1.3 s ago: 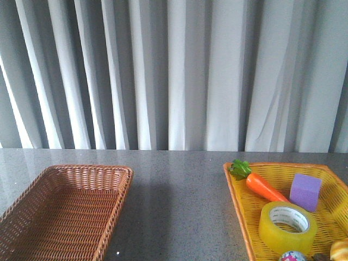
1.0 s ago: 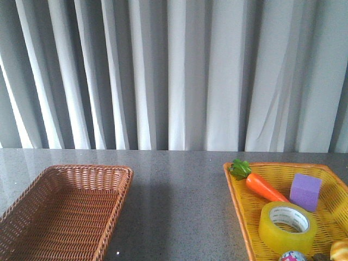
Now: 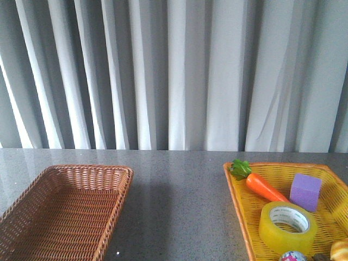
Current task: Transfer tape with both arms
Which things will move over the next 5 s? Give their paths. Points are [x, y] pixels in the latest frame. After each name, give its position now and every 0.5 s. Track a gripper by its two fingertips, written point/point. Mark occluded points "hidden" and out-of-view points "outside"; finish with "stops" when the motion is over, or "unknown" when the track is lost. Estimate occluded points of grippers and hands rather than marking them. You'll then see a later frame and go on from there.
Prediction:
yellow tape roll: [288, 228] [288, 228] [288, 228] [288, 228] [288, 228] [288, 228] [288, 228] [288, 228] [288, 227] [265, 209] [206, 163]
robot's left gripper: outside outside outside outside outside outside/[3, 165] outside/[9, 186] outside/[9, 185] outside/[9, 184] outside/[9, 184] outside/[9, 187]
robot's right gripper: outside outside outside outside outside [323, 175]/outside [293, 207]/[321, 206] [298, 218]/[326, 218] [302, 227]/[316, 226] [303, 218]/[312, 217] [220, 155]/[228, 153]

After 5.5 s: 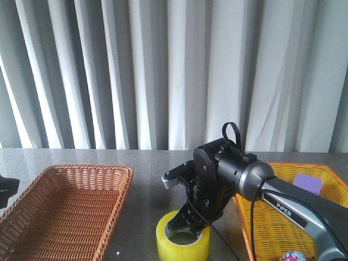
yellow tape roll: [183, 237] [183, 237] [183, 237] [183, 237] [183, 237] [183, 237] [183, 237] [183, 237] [181, 220] [156, 203] [113, 194]
robot's left gripper: outside/[9, 188] outside/[9, 190] outside/[9, 192] outside/[30, 191] [63, 138]/[89, 147] [145, 188]/[165, 196] [158, 216]/[179, 224] [157, 233]/[178, 240] [163, 233]/[171, 236] [131, 135]/[140, 139] [13, 112]/[25, 115]
robot's right gripper: [195, 229]/[202, 224] [184, 217]/[200, 209] [226, 122]/[254, 115] outside outside stops

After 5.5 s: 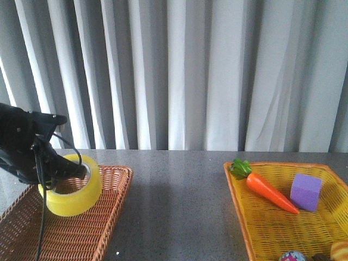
yellow tape roll: [70, 185] [69, 199] [68, 213] [67, 219] stops
robot's left gripper: [51, 178]/[61, 180] [43, 208]/[52, 208] [50, 220]/[62, 219] [59, 157]/[80, 154] [8, 37]/[10, 37] outside outside outside outside outside outside

